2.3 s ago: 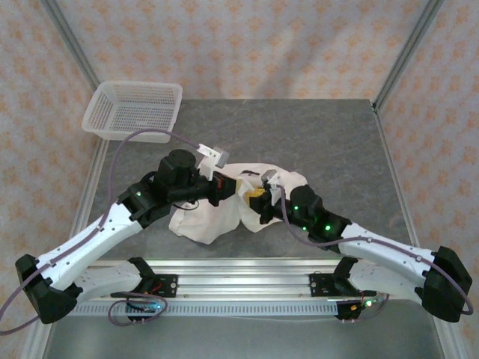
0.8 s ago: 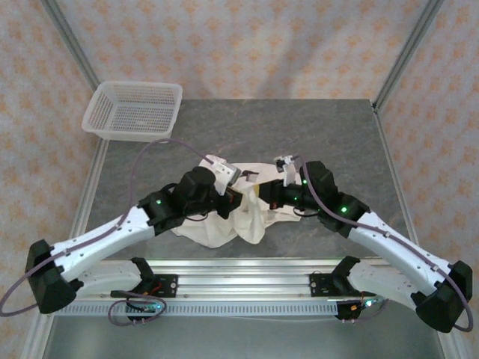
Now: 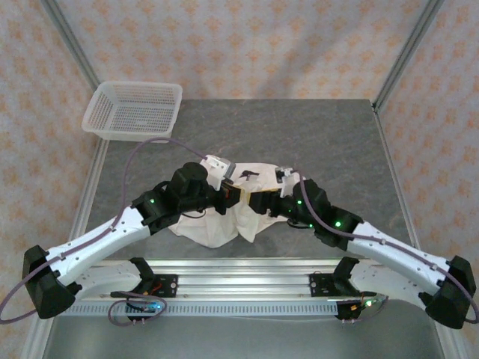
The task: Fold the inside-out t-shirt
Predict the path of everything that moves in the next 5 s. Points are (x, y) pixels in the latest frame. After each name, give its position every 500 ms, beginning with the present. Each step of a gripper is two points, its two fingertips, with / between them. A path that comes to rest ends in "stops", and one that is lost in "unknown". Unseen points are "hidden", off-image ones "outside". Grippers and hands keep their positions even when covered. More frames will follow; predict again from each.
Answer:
robot's left gripper: (243, 191)/(243, 191) (239, 191)/(239, 191) (224, 184)/(224, 184) (223, 187)/(224, 187) (224, 192)/(236, 196) (228, 199)/(228, 199) (185, 193)/(191, 193) (188, 200)/(196, 199) (198, 218)/(221, 221) (203, 206)/(206, 206) (200, 216)/(200, 216)
robot's right gripper: (249, 195)/(260, 193) (262, 192)/(263, 192) (286, 187)/(286, 187) (263, 196)/(266, 196) (244, 205)/(255, 204) (247, 208)/(247, 208) (207, 214)/(208, 213) (238, 201)/(245, 196) (240, 209)/(247, 201) (247, 206)/(255, 199) (239, 213)/(247, 204)

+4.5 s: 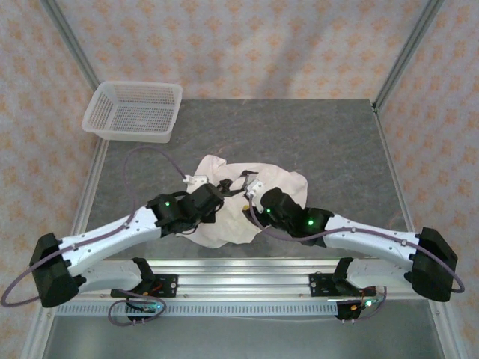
robot's left gripper: (203, 206)/(207, 206) (199, 217)/(199, 217) (206, 198)/(206, 198) (207, 191)/(207, 191) (188, 192)/(188, 192) (160, 226)/(170, 217) (181, 230)/(189, 222) (191, 220)/(191, 220) (176, 209)/(177, 208) (159, 210)/(163, 207) (164, 214)/(170, 209)
robot's right gripper: (246, 206)/(254, 199) (241, 212)/(249, 203) (219, 222)/(222, 207) (202, 223)/(203, 213) (212, 212)/(212, 212) (217, 216)/(218, 213) (215, 219)/(217, 214) (214, 219)/(216, 214) (195, 219)/(201, 205) (194, 228)/(195, 218) (200, 216)/(200, 216)

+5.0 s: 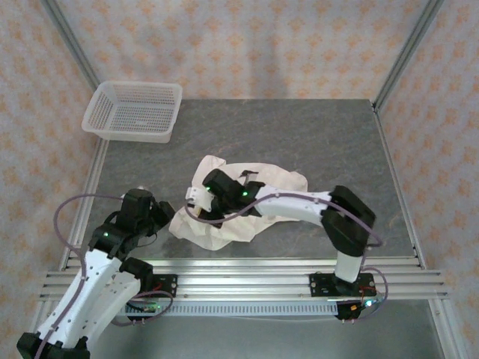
robot's left gripper: (165, 214)/(170, 210) (185, 209)/(191, 203) (183, 211)/(189, 205) (189, 199)/(191, 197) (191, 195)/(191, 195) (190, 194)/(190, 194) (188, 195)/(188, 195) (184, 195)/(184, 195) (179, 200)/(182, 196) (162, 204)/(176, 194) (192, 213)/(206, 207)
robot's right gripper: (200, 215)/(200, 215) (205, 213)/(205, 213) (203, 212)/(203, 212) (202, 214)/(202, 214) (213, 225)/(216, 214) (194, 222)/(200, 206) (189, 218)/(196, 203) (190, 213)/(190, 213) (202, 206)/(202, 206) (272, 164)/(272, 164) (280, 176)/(280, 176)

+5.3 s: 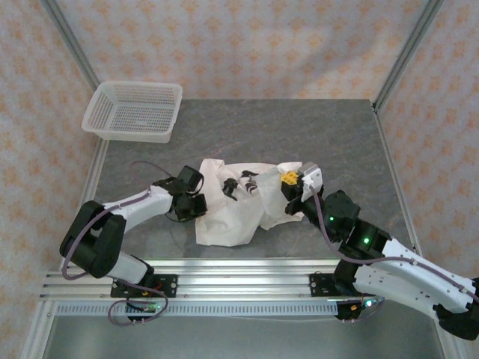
white t-shirt: (245, 199) (254, 188) (262, 177) (267, 174) (257, 204) (253, 215) (253, 215) (253, 215) (253, 215) (253, 215) (253, 207)
robot's left gripper: (201, 213)/(201, 213) (143, 119)/(143, 119) (151, 152)/(151, 152) (135, 135)/(135, 135) (173, 177)/(173, 177) (176, 181)/(182, 177) (182, 191)/(189, 187) (189, 203)/(200, 190) (192, 207)/(198, 192) (189, 205)/(191, 195) (181, 191)/(181, 191)
robot's right gripper: (283, 175)/(283, 175) (311, 128)/(311, 128) (317, 145)/(317, 145) (367, 120)/(367, 120) (301, 133)/(301, 133) (286, 150)/(286, 150) stops

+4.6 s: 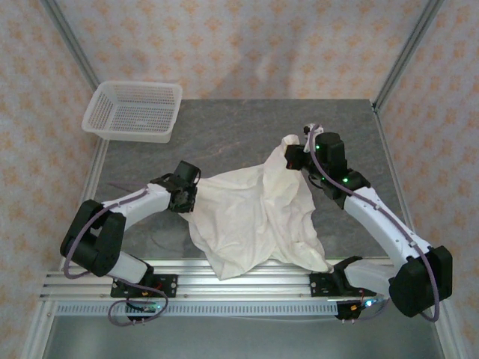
white t-shirt: (253, 215) (253, 205) (248, 176) (231, 159) (219, 188) (219, 188) (219, 188) (219, 188) (216, 185) (241, 184) (307, 187)
robot's left gripper: (189, 203)/(191, 195) (177, 186)/(177, 186) (120, 116)/(120, 116) (122, 143)/(122, 143) (137, 189)/(137, 189) (137, 188)/(137, 188) (137, 188)/(137, 188) (140, 186)/(140, 186) (140, 186)/(140, 186) (92, 128)/(92, 128) (11, 116)/(11, 116)
robot's right gripper: (288, 148)/(288, 148) (291, 147)/(291, 147) (326, 96)/(326, 96) (284, 150)/(287, 148) (282, 203)/(290, 201) (254, 215)/(262, 204) (255, 223)/(254, 207) (248, 213)/(247, 197) (251, 204)/(251, 203) (274, 145)/(274, 145) (359, 64)/(359, 64)

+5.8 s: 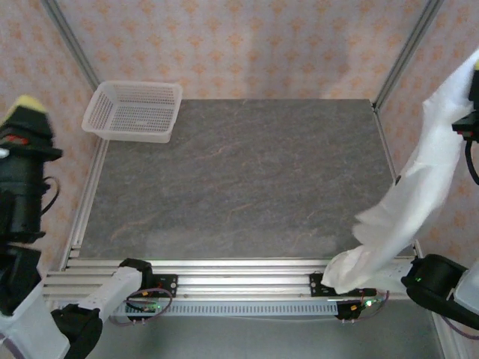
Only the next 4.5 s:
white t-shirt: (412, 191) (335, 200) (258, 209) (230, 226) (230, 226) (234, 220) (258, 192) (282, 163) (280, 156) (262, 172)
robot's left gripper: (33, 94)/(33, 94) (220, 170)/(225, 169) (169, 153)/(186, 155) (193, 160)/(214, 161) (217, 173)/(238, 175) (222, 181)/(234, 181) (221, 167)/(221, 167) (120, 69)/(120, 69) (77, 86)/(77, 86) (155, 77)/(155, 77)
robot's right gripper: outside (336, 39)/(336, 39) (303, 114)/(303, 114) (273, 231)/(273, 231) (278, 224)/(278, 224) (278, 223)/(278, 223) (289, 206)/(289, 206) (404, 86)/(404, 86) (469, 48)/(469, 48) (337, 6)/(337, 6)

